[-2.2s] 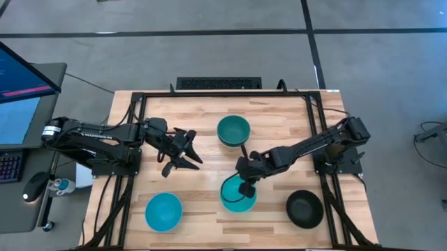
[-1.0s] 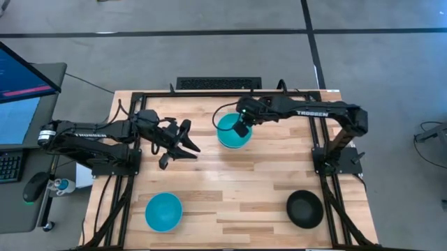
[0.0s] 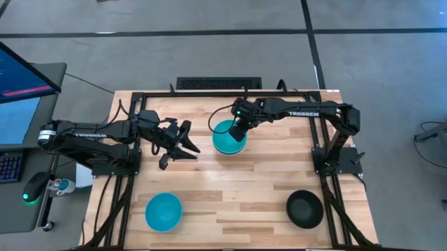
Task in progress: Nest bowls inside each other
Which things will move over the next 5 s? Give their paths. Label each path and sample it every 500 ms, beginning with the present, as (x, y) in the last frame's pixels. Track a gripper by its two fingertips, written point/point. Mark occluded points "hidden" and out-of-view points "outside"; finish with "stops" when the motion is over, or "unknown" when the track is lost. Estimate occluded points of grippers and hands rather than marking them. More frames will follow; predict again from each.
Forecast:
robot's right gripper: (238, 127)/(239, 125) (238, 127)/(239, 125) (247, 122)/(248, 121) (268, 146)/(270, 144) (288, 171)/(289, 169) (308, 184)/(307, 181) (311, 194)/(310, 191) (302, 195)/(302, 192) (299, 198)/(299, 195) (295, 193)/(295, 191) (300, 193)/(299, 190)

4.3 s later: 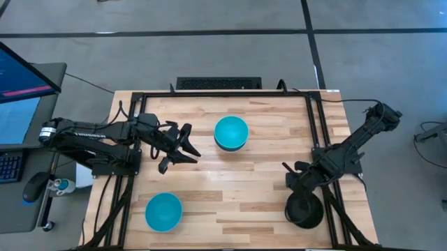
black bowl: (305, 209) (305, 209) (305, 209) (305, 208) (304, 210) (303, 211) (302, 211) (302, 211) (297, 215) (275, 187) (251, 134)
robot's left gripper: (200, 156)/(197, 162) (201, 156)/(198, 161) (201, 154)/(199, 160) (201, 154)/(199, 159) (202, 153)/(199, 159) (202, 153)/(199, 159) (202, 153)/(199, 159) (202, 154)/(199, 159) (202, 154)/(199, 159) (202, 154)/(199, 159) (202, 148)/(200, 153)
robot's right gripper: (296, 194)/(295, 191) (298, 195)/(298, 192) (300, 192)/(300, 189) (300, 192)/(300, 189) (299, 197)/(298, 194) (296, 197)/(296, 194) (295, 198)/(294, 190) (293, 200)/(291, 191) (293, 199)/(293, 199) (278, 173)/(278, 173) (260, 123)/(260, 123)

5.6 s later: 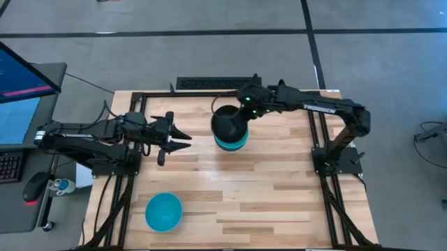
turquoise bowl: (231, 132) (231, 132) (231, 132) (230, 133) (230, 135) (230, 135) (230, 135) (230, 137) (229, 140) (228, 143) (227, 145)
black bowl: (229, 124) (230, 124) (233, 126) (234, 128) (232, 131) (231, 131) (232, 130) (230, 133) (230, 135) (228, 139) (228, 142)
dark green bowl: (230, 135) (230, 135) (230, 135) (230, 136) (230, 137) (230, 137) (230, 137) (230, 138) (229, 141) (228, 145) (227, 147)
robot's left gripper: (192, 139)/(191, 145) (191, 124)/(192, 129) (190, 121)/(191, 127) (189, 118)/(191, 124) (189, 119)/(191, 124) (189, 119)/(191, 125) (189, 119)/(191, 125) (189, 119)/(191, 125) (189, 119)/(191, 125) (189, 119)/(191, 125) (188, 128)/(189, 134)
robot's right gripper: (238, 116)/(238, 116) (239, 115)/(239, 115) (245, 116)/(245, 116) (243, 121)/(243, 120) (237, 124)/(240, 121) (238, 122)/(242, 117) (240, 120)/(240, 119) (237, 125)/(238, 124) (234, 126)/(237, 123) (232, 133)/(236, 128) (245, 127)/(248, 122)

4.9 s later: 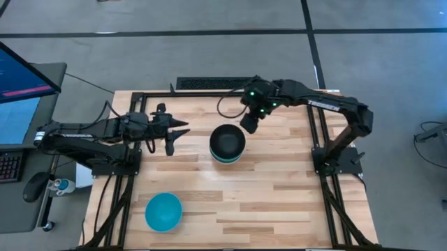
blue bowl: (163, 212) (163, 212) (163, 212) (163, 212) (163, 212) (163, 212) (164, 212) (167, 212) (177, 197) (194, 160) (206, 150)
robot's left gripper: (189, 124)/(190, 129) (183, 148)/(183, 153) (169, 170)/(169, 175) (168, 185)/(167, 191) (167, 189)/(166, 194) (166, 189)/(165, 195) (166, 189)/(165, 194) (171, 195)/(171, 199) (177, 189)/(177, 190) (190, 142)/(190, 142) (212, 139)/(212, 139)
robot's right gripper: (242, 124)/(245, 119) (243, 149)/(246, 144) (240, 178)/(241, 172) (223, 185)/(224, 180) (215, 197)/(216, 192) (211, 207)/(211, 201) (209, 205)/(210, 199) (209, 204)/(209, 198) (212, 201)/(212, 195) (220, 185)/(221, 179) (242, 181)/(242, 175)

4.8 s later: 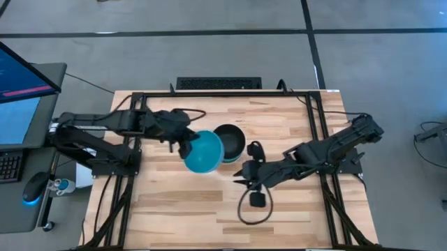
blue bowl: (203, 152) (211, 146) (219, 140) (224, 137) (225, 140) stops
robot's left gripper: (199, 136)/(199, 136) (221, 130)/(221, 130) (217, 124)/(217, 124) (217, 128)/(217, 128) (218, 130)/(219, 131) (221, 128)/(222, 130) (224, 126)/(226, 129) (227, 122)/(229, 125) (218, 121)/(220, 124) (200, 137)/(201, 141) (188, 141)/(187, 146)
robot's right gripper: (234, 181)/(234, 175) (254, 175)/(254, 170) (258, 168)/(257, 163) (256, 162)/(255, 157) (256, 162)/(255, 157) (256, 162)/(255, 157) (254, 151)/(255, 146) (255, 149)/(256, 144) (243, 171)/(243, 167) (251, 167)/(251, 163) (265, 162)/(263, 158)

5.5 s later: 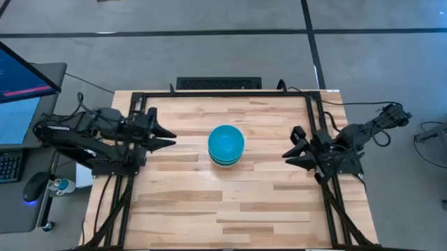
robot's left gripper: (178, 137)/(177, 142) (170, 146)/(169, 150) (173, 146)/(173, 150) (176, 153)/(175, 158) (176, 153)/(175, 158) (176, 152)/(175, 157) (176, 152)/(175, 156) (177, 150)/(176, 155) (177, 149)/(176, 153) (178, 149)/(177, 153) (179, 154)/(179, 158)
robot's right gripper: (286, 162)/(283, 156) (286, 160)/(283, 154) (284, 154)/(281, 149) (283, 157)/(281, 152) (285, 167)/(282, 162) (285, 170)/(282, 165) (279, 171)/(277, 167) (276, 170)/(274, 165) (277, 164)/(275, 159) (275, 167)/(273, 162) (274, 171)/(273, 167)

